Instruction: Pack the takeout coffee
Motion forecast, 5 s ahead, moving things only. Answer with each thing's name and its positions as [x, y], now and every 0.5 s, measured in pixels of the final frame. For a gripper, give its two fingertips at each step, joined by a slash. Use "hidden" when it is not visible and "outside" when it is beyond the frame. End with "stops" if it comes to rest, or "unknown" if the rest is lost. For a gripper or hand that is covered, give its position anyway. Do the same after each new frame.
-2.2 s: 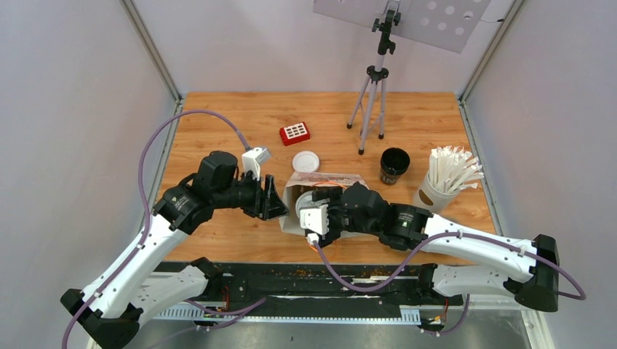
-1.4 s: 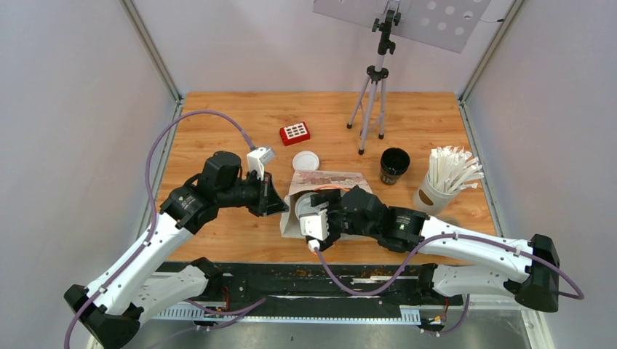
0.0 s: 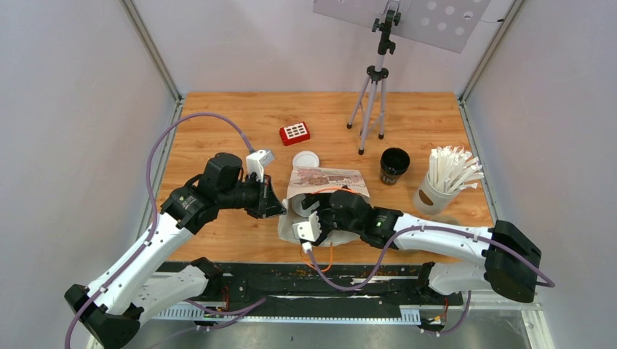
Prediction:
robot's right gripper: [309, 217]/[304, 194] [310, 211]/[305, 189] [309, 211]/[305, 188] [311, 208]/[307, 186] [309, 207]/[306, 184] [306, 205]/[303, 182] [304, 204]/[302, 181] stops

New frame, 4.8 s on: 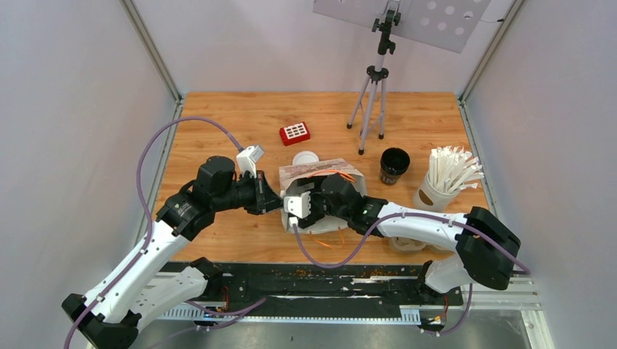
robot's right gripper: [303, 203]/[303, 176] [303, 208]/[302, 180] [303, 207]/[302, 185] [301, 203]/[300, 199] [297, 198]/[297, 195] [293, 195]/[293, 192] [291, 192]/[291, 189] [290, 190]/[291, 187] [288, 188]/[289, 185] stops

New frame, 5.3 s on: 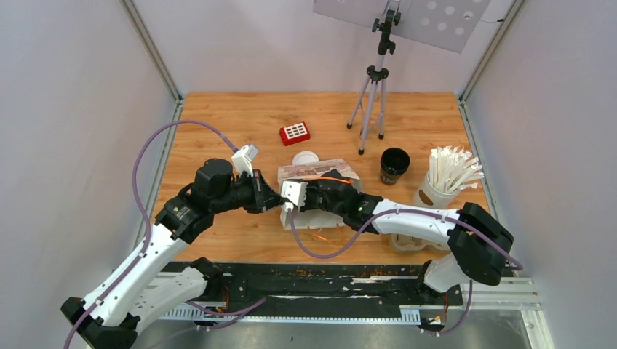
paper bag with orange handles: [320, 193] [323, 194] [324, 194] [322, 189] [321, 184] [318, 178] [314, 174] [310, 170] stops
white-lidded coffee cup: hidden hidden hidden hidden hidden [302, 187] [298, 182] [295, 179] stops
robot's left gripper: [285, 201]/[285, 201] [286, 199]/[286, 199] [287, 198]/[287, 198] [286, 194]/[286, 194] [283, 188]/[283, 188] [277, 179]/[277, 179] [274, 167]/[277, 166] [264, 158]/[269, 156] [254, 160]/[260, 159] [244, 154]/[249, 152] [261, 163]/[264, 162]
robot's right gripper: [296, 188]/[297, 185] [297, 190]/[297, 188] [298, 191]/[299, 188] [299, 187]/[300, 184] [296, 178]/[297, 175] [291, 171]/[291, 168] [287, 166]/[288, 162] [283, 161]/[284, 157] [282, 163]/[283, 159] [284, 168]/[285, 164] [287, 168]/[288, 164]

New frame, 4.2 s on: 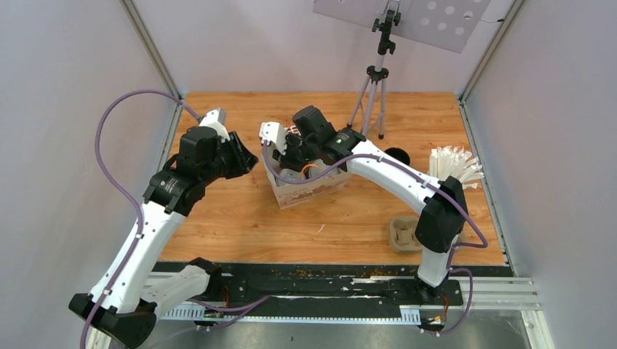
robot's left gripper: [249, 160]/[256, 158] [250, 157]/[253, 156] [265, 169]/[267, 168] [275, 182]/[276, 182] [276, 194]/[277, 194] [272, 194]/[274, 193] [256, 161]/[262, 160] [234, 146]/[257, 144] [227, 158]/[255, 157] [232, 172]/[258, 171] [232, 172]/[259, 171]
robot's right gripper: [282, 165]/[283, 161] [286, 168]/[287, 164] [288, 166]/[289, 162] [292, 165]/[293, 161] [297, 171]/[299, 165] [300, 167]/[302, 159] [299, 145]/[307, 130] [327, 110]/[343, 97] [408, 127]/[425, 127] [442, 166]/[460, 174] [446, 178]/[450, 180]

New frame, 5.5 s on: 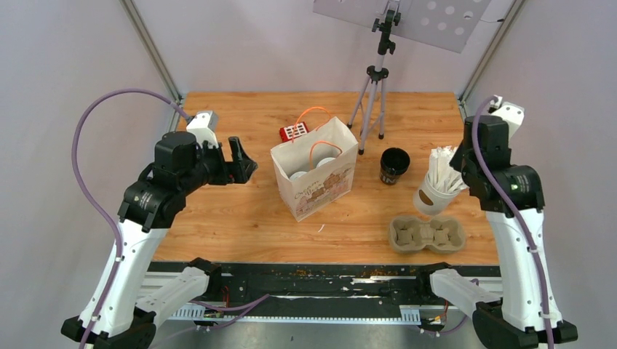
white wrapped straw: [446, 175] hidden hidden [446, 169] [440, 149] [380, 124] [344, 127] [326, 154] [319, 164] stops
robot's left gripper: [228, 164]/[255, 164] [229, 172]/[257, 171] [226, 177]/[253, 175] [226, 177]/[253, 176] [223, 169]/[251, 168] [220, 170]/[248, 169] stops
robot's right gripper: [466, 155]/[468, 156] [441, 179]/[455, 184] [440, 178]/[447, 179] [460, 163]/[461, 163] [468, 130]/[470, 130] [412, 103]/[413, 103] [369, 109]/[371, 109] [377, 113]/[390, 117] [435, 155]/[449, 163] [459, 181]/[471, 190] [463, 183]/[472, 190]

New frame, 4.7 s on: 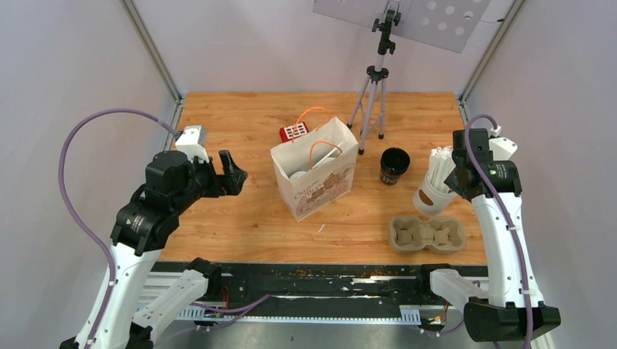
white wrapped straw: [446, 178] [446, 178] [446, 178] [449, 178] [448, 178] [447, 178] [446, 178] [451, 178] [471, 169] [495, 142] [399, 121]
robot's left gripper: [217, 173]/[246, 173] [220, 171]/[249, 171] [222, 171]/[250, 171] [223, 169]/[251, 170] [226, 169]/[254, 170] [227, 170]/[254, 171] [226, 170]/[254, 171] [226, 171]/[254, 172] [227, 171]/[255, 171] [228, 169]/[256, 169] [231, 163]/[259, 163]
robot's right gripper: [459, 185]/[468, 192] [464, 182]/[472, 189] [464, 188]/[465, 189] [485, 162]/[486, 163] [465, 174]/[479, 183] [464, 177]/[476, 185] [468, 184]/[470, 185] [477, 173]/[478, 173] [506, 160]/[507, 161] [504, 140]/[505, 141] [429, 119]/[430, 119]

